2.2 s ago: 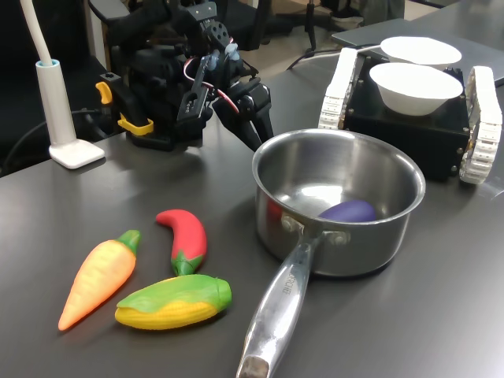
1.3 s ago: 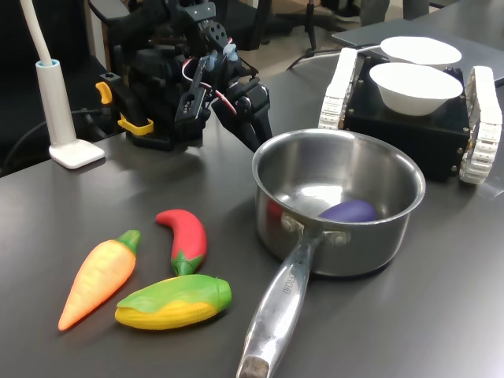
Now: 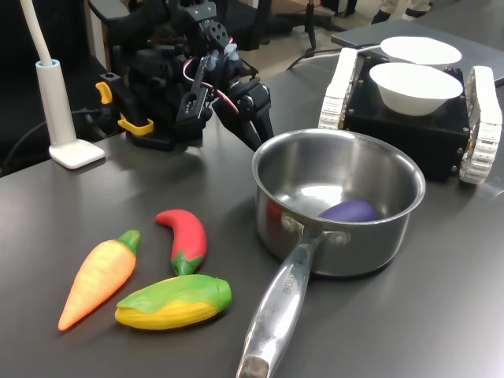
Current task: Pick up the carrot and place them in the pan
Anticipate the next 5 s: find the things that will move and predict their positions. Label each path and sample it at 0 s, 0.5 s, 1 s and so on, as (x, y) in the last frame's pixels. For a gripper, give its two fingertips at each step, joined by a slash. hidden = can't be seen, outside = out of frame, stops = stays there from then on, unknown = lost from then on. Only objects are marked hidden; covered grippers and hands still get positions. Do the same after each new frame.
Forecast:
black robot gripper: (266, 156)/(272, 153) (265, 152)/(271, 148) (265, 143)/(270, 139) (263, 121)/(266, 117) (258, 92)/(262, 89) (253, 63)/(257, 60) (230, 69)/(235, 64) (203, 83)/(209, 77) (177, 102)/(185, 94) (152, 139)/(170, 127) (114, 168)/(156, 154)

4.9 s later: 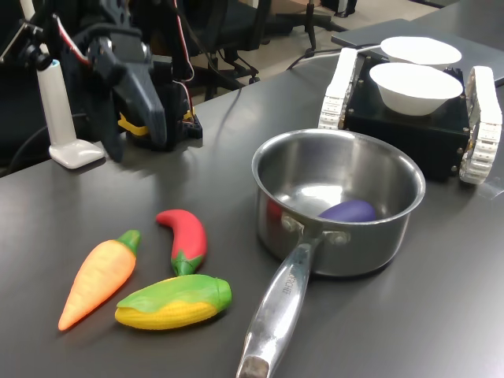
orange toy carrot: (100, 278) (100, 278) (100, 278) (100, 278) (100, 278) (99, 275) (96, 271) (94, 213) (94, 137) (126, 78) (194, 30)
black robot gripper: (118, 161)/(161, 146) (97, 193)/(140, 185) (77, 224)/(119, 225) (70, 247)/(112, 253) (79, 265)/(119, 275) (87, 268)/(117, 281) (92, 263)/(106, 275) (91, 206)/(106, 219) (94, 134)/(107, 144) (123, 79)/(138, 85) (191, 37)/(209, 34)

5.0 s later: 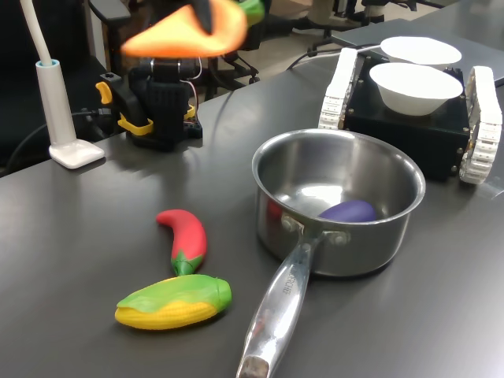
orange toy carrot: (194, 30) (272, 20) (338, 49) (333, 97) (329, 145) (339, 129) (383, 198) stops
black robot gripper: (191, 37)/(209, 34) (264, 32)/(287, 24) (322, 57)/(348, 50) (320, 99)/(343, 98) (317, 142)/(338, 146) (325, 137)/(356, 122) (332, 135)/(362, 87) (329, 117)/(358, 47) (333, 80)/(348, 47) (322, 52)/(324, 45) (298, 48)/(301, 42)

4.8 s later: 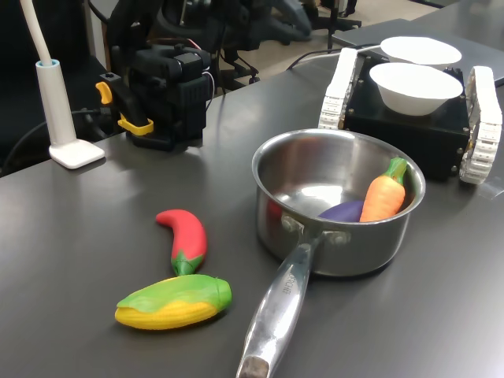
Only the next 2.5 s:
black robot gripper: (308, 39)/(310, 33) (285, 61)/(288, 56) (269, 92)/(273, 87) (262, 148)/(267, 145) (263, 157)/(269, 154) (263, 157)/(269, 154)

